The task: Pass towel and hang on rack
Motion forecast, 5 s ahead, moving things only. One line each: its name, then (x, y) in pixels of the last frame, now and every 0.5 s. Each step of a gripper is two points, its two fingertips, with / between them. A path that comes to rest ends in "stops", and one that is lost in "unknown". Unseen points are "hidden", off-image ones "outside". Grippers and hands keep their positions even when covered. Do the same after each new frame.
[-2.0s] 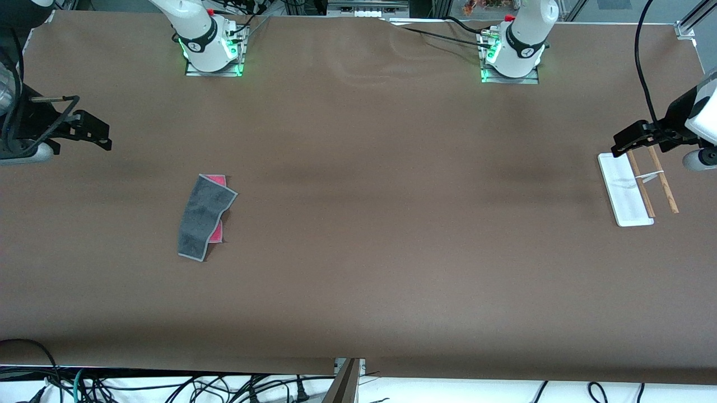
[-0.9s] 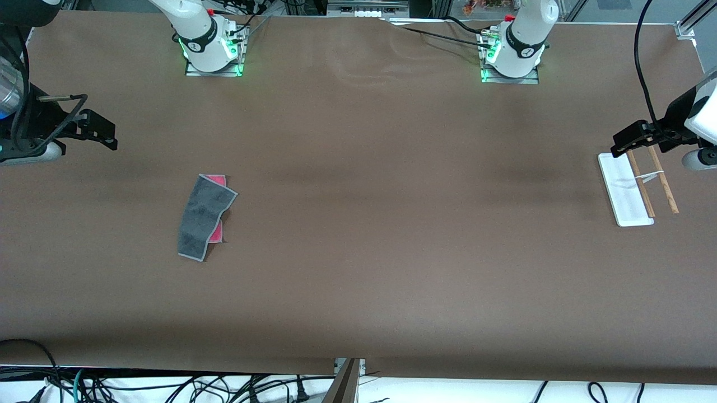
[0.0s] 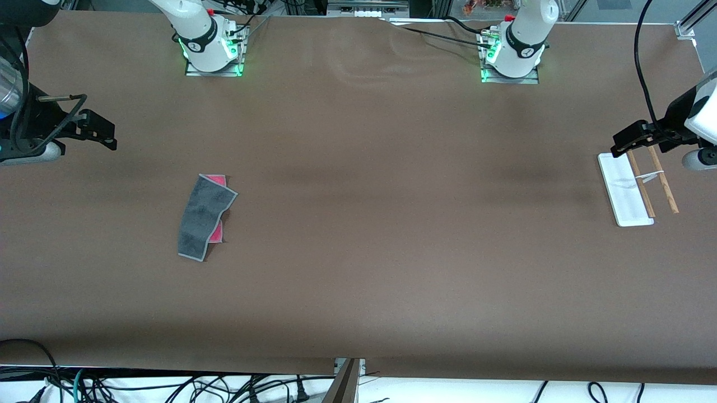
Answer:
robot's right gripper: (65, 151)/(113, 146) (65, 151)/(112, 146) (60, 152)/(107, 148) (67, 165)/(113, 161) (95, 214)/(137, 210) (136, 258)/(171, 254) (177, 270)/(208, 269) (174, 264)/(204, 266) (186, 259)/(216, 262) (190, 256)/(216, 258) (197, 254)/(206, 255)

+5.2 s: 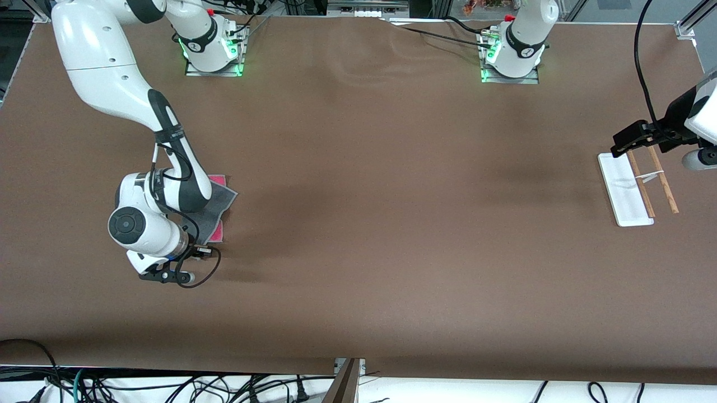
grey and pink towel: (207, 216) (206, 221) (204, 232) (211, 241) (234, 239) (259, 225) (333, 194) (366, 183) (395, 178) (405, 176) (405, 173)
robot's left gripper: (614, 153)/(658, 148) (614, 153)/(658, 148) (614, 153)/(658, 148) (616, 153)/(660, 148) (616, 153)/(660, 148) (605, 158)/(649, 153) (581, 178)/(619, 179) (522, 180)/(546, 197) (478, 188)/(495, 215) (450, 193)/(457, 225) (431, 193)/(432, 225)
robot's right gripper: (198, 254)/(200, 254) (190, 254)/(191, 254) (175, 247)/(176, 247) (175, 239)/(176, 239) (198, 220)/(199, 220) (247, 203)/(248, 203) (316, 175)/(317, 175) (365, 157)/(366, 157) (400, 155)/(401, 155) (410, 151)/(411, 151) (413, 148)/(413, 148)

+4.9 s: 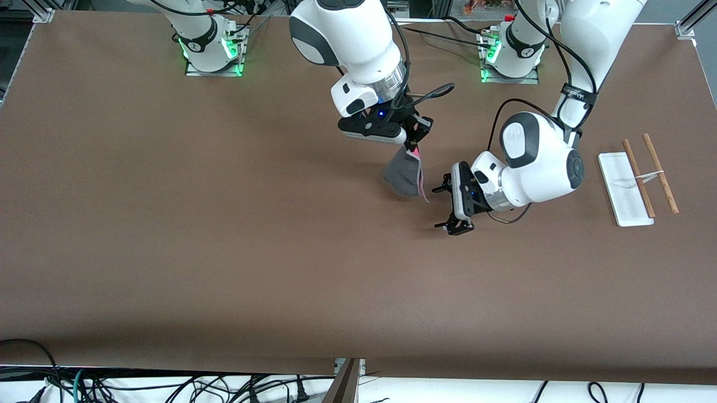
grey and pink towel: (406, 174) (405, 173) (404, 172) (407, 172) (420, 175) (458, 185) (524, 187) (580, 175) (636, 164) (654, 164) (656, 168)
robot's left gripper: (434, 193)/(437, 226) (421, 186)/(420, 219) (419, 177)/(415, 209) (418, 181)/(416, 193) (431, 184)/(431, 185) (465, 183)/(465, 184) (537, 178)/(537, 179) (608, 161)/(608, 162) (655, 148)/(655, 149) (671, 162)/(672, 163) (682, 164)/(682, 165)
robot's right gripper: (412, 149)/(413, 149) (414, 148)/(414, 148) (414, 149)/(414, 149) (413, 149)/(414, 149) (413, 150)/(413, 150) (400, 151)/(420, 154) (327, 172)/(367, 173) (228, 211)/(269, 207) (121, 229)/(163, 227) (48, 198)/(96, 199) (48, 164)/(97, 166)

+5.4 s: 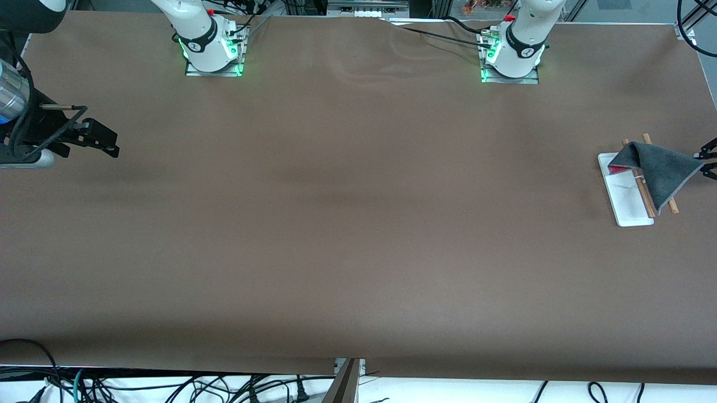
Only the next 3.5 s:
robot's left gripper: (683, 164)/(684, 168) (706, 155)/(712, 182) outside outside outside (667, 161)/(703, 186) (613, 157)/(654, 165) (606, 154)/(649, 159)

